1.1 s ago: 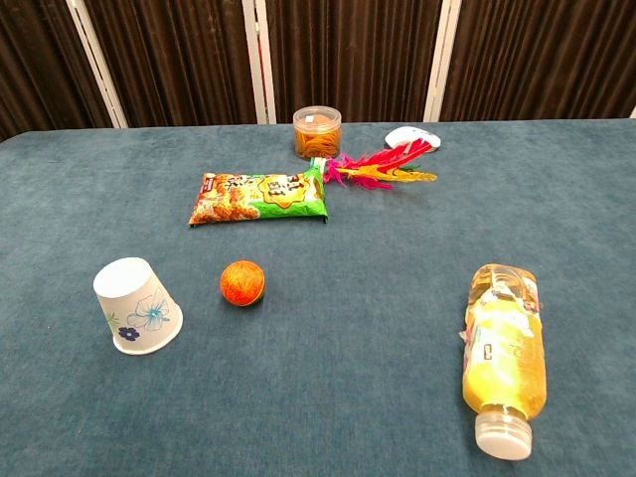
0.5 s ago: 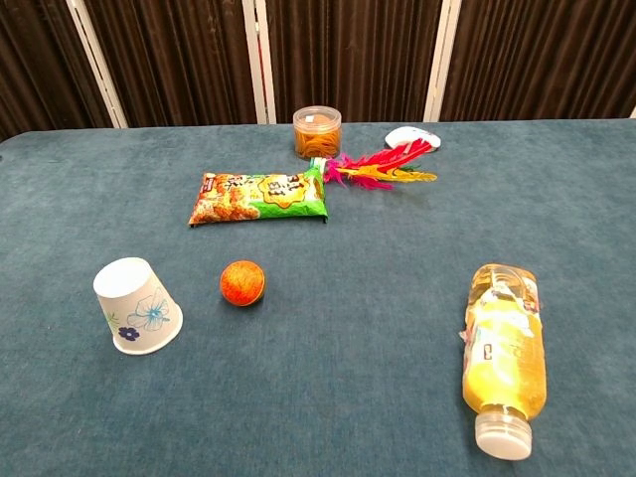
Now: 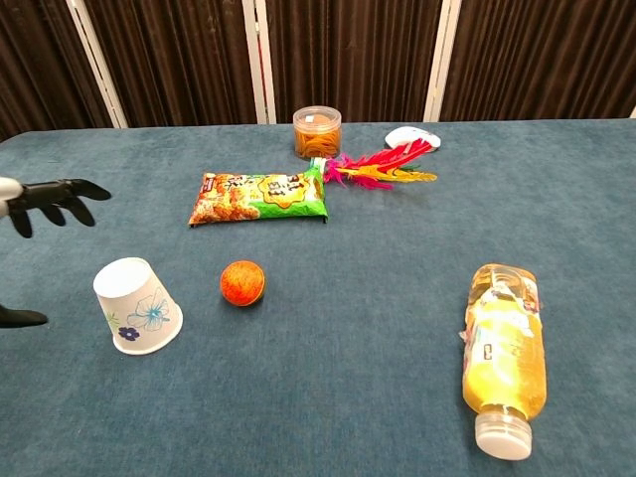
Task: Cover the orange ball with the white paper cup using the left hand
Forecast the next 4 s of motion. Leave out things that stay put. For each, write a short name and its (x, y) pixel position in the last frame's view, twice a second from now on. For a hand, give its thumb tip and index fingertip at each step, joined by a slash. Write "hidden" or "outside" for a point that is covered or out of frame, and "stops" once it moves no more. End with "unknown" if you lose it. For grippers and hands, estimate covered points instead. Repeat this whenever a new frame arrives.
white floral paper cup: (138, 307) (138, 307) (142, 302) (180, 259) (224, 253) (241, 273) stops
left robot hand: (47, 320)/(110, 196) (109, 317)/(146, 246) (136, 304)/(155, 256) (178, 259)/(192, 214) (214, 252)/(232, 201) (201, 270)/(231, 192) (177, 267)/(215, 162) outside outside

